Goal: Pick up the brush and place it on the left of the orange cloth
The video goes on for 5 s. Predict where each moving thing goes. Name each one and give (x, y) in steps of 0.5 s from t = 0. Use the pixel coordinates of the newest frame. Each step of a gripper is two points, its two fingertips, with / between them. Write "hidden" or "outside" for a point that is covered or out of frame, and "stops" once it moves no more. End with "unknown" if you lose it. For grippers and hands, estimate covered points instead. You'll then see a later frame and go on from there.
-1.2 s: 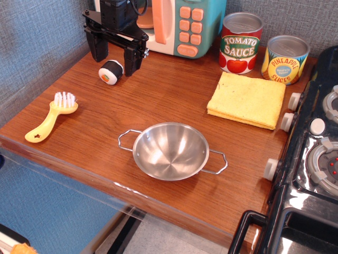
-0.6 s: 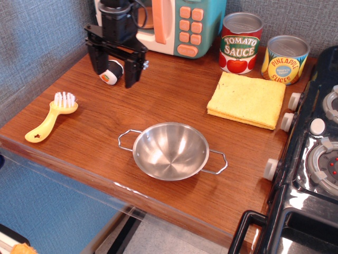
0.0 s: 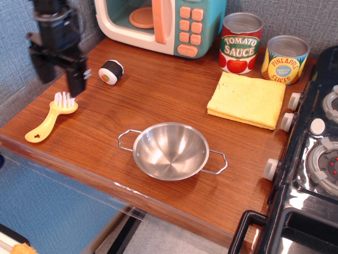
yellow brush with white bristles: (53, 116) (53, 116) (53, 116) (52, 115) (49, 112) (99, 90) (157, 69) (167, 81) (164, 88) stops
black robot gripper: (47, 81)/(76, 95) (30, 94)/(60, 108) (26, 110)/(55, 122) (28, 123)/(53, 131) (36, 122)/(50, 126) (85, 102)/(99, 106) (144, 80)/(156, 85) (156, 86)/(165, 89) (149, 82)/(161, 85) (137, 73)/(162, 79) (117, 81)/(151, 92)

